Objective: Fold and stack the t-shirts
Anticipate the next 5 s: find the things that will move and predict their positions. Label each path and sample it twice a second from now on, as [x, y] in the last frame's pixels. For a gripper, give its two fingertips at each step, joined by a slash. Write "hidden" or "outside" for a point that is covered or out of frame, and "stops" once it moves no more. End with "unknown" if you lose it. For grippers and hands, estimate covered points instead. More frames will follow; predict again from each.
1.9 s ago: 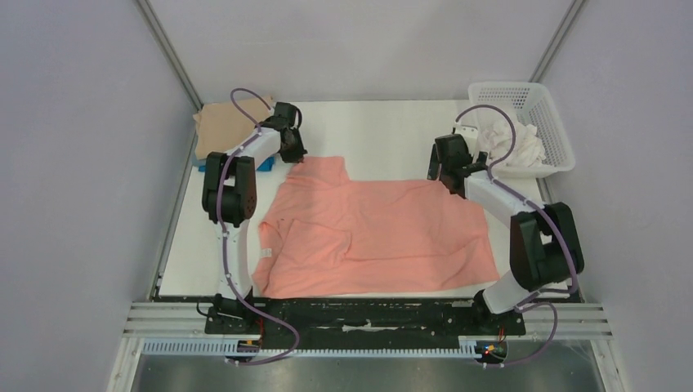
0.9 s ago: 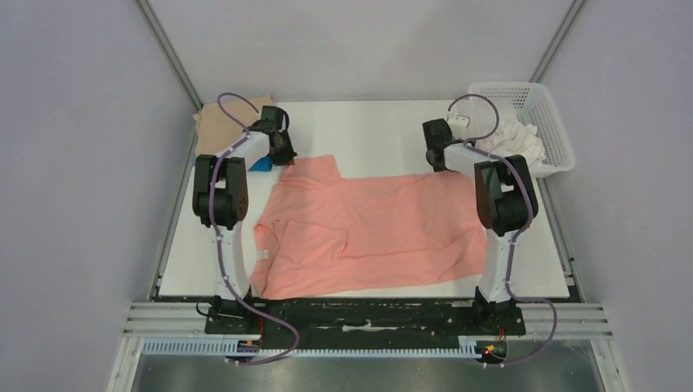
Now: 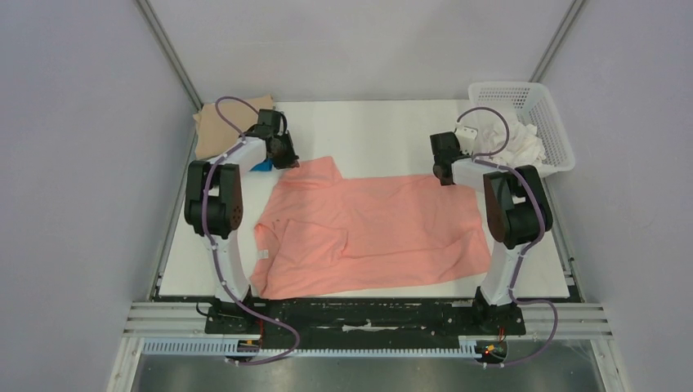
salmon pink t-shirt: [366, 230] [368, 233] [368, 241] [369, 247] [369, 249] [369, 251] [370, 249] [372, 238] [372, 222] [368, 222] [373, 213]
robot's left gripper: [298, 165]/[298, 165] [314, 176]/[314, 176] [314, 211]/[314, 211] [286, 217]/[286, 217] [279, 221]/[279, 221] [268, 250]/[282, 241] [293, 240]/[314, 229] [313, 211]/[334, 200] [338, 166]/[356, 153] [354, 159]/[370, 144] [377, 146]/[389, 129]
robot's right gripper: [461, 173]/[461, 173] [460, 182]/[460, 182] [466, 199]/[466, 199] [478, 204]/[478, 204] [478, 213]/[478, 213] [466, 236]/[486, 240] [430, 215]/[459, 216] [410, 229]/[434, 226] [393, 254]/[413, 244] [361, 290]/[373, 271] [352, 268]/[370, 248]

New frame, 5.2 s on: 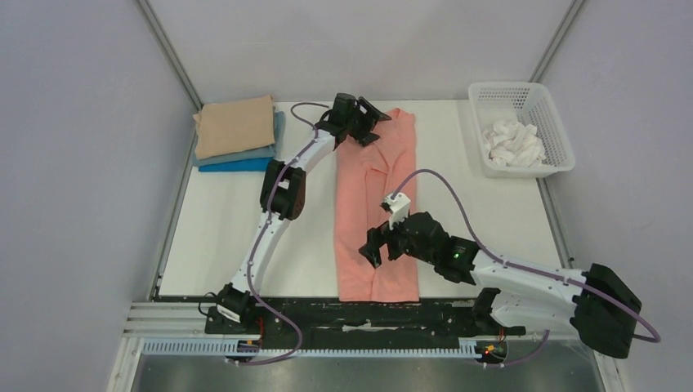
salmon pink t-shirt: [377, 207] [377, 195] [377, 195] [377, 195] [377, 195] [376, 196] [376, 199] [376, 203] [375, 183] [375, 175] [375, 172]
robot's left gripper: [379, 137]/[389, 119] [373, 128]/[383, 111] [353, 196]/[377, 189] [329, 274]/[350, 274] [349, 282]/[352, 282] [350, 283]/[350, 283] [339, 286]/[339, 286] [346, 283]/[346, 283] [343, 222]/[343, 222] [344, 193]/[344, 193] [341, 184]/[345, 182]
robot's right gripper: [360, 249]/[382, 232] [388, 235]/[417, 228] [398, 258]/[426, 250] [402, 274]/[429, 269] [406, 274]/[430, 271] [412, 280]/[420, 278] [415, 289]/[415, 289] [410, 283]/[410, 282] [408, 227]/[408, 227] [405, 188]/[406, 188] [401, 179]/[405, 178]

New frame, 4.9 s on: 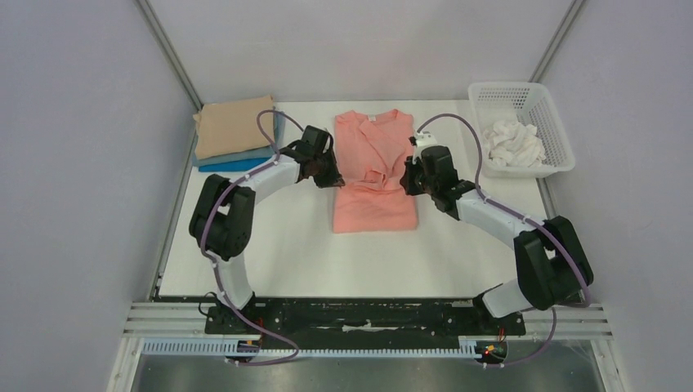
salmon pink t-shirt: [375, 172] [375, 172] [375, 172] [375, 172] [375, 171] [376, 187] [367, 220] [365, 203] [366, 193] [367, 187] [367, 186]
robot's left gripper: [343, 183]/[343, 183] [325, 181]/[344, 173] [324, 234]/[343, 228] [336, 230]/[343, 227] [342, 227]/[342, 227] [335, 242]/[335, 242] [329, 283]/[329, 283] [329, 237]/[329, 237] [322, 189]/[322, 189] [320, 167]/[320, 167] [324, 168]/[324, 168]
robot's right gripper: [402, 180]/[403, 180] [392, 177]/[418, 170] [402, 224]/[426, 220] [403, 227]/[426, 227] [405, 225]/[416, 225] [409, 246]/[409, 246] [413, 282]/[413, 282] [409, 229]/[409, 229] [405, 181]/[405, 181] [400, 159]/[400, 159] [396, 162]/[396, 162]

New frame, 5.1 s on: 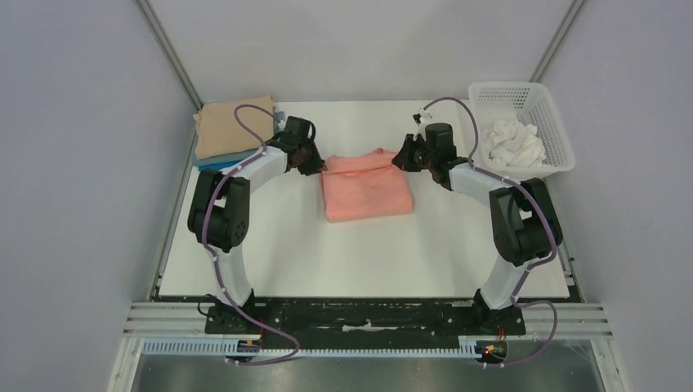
salmon pink t-shirt: [367, 186] [367, 186] [367, 184] [367, 182] [367, 182] [374, 181] [353, 169] [318, 148] [284, 121] [274, 105] [280, 106]
robot's left gripper: [321, 170]/[325, 168] [323, 166]/[342, 156] [332, 167]/[350, 158] [326, 166]/[345, 155] [312, 187]/[333, 176] [339, 192]/[343, 189] [327, 172]/[327, 172] [292, 138]/[292, 138] [272, 106]/[272, 106] [253, 79]/[253, 79] [262, 83]/[262, 83]
robot's right gripper: [395, 160]/[396, 160] [382, 155]/[405, 154] [367, 155]/[384, 157] [372, 151]/[393, 154] [419, 160]/[447, 166] [431, 168]/[461, 174] [435, 171]/[466, 176] [442, 174]/[473, 179] stops

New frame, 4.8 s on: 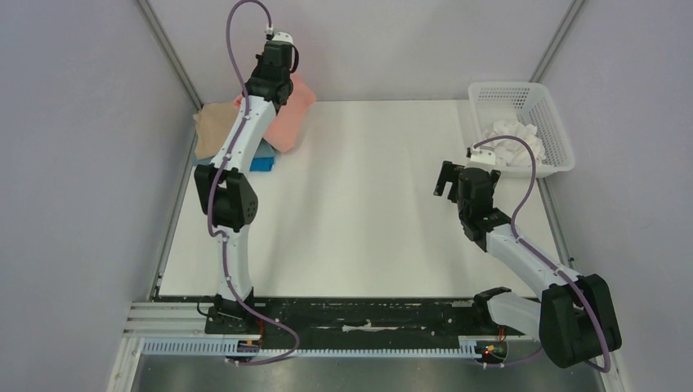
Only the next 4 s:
salmon pink t-shirt: [276, 107] [284, 104] [286, 95] [271, 103] [258, 111] [251, 114] stops
robot's left gripper: [260, 82]/[260, 82] [263, 83]/[263, 83] [262, 68]/[262, 68] [246, 78]/[246, 78] [220, 95]/[220, 95] [212, 100]/[212, 100] [202, 109]/[207, 108] [196, 122]/[217, 114] [272, 173]/[295, 164]
robot's right gripper: [443, 178]/[475, 184] [444, 178]/[475, 184] [444, 179]/[475, 185] [443, 181]/[474, 186] [441, 180]/[472, 185] [440, 182]/[471, 186] [440, 183]/[471, 187] [442, 178]/[473, 183] [448, 201]/[479, 206]

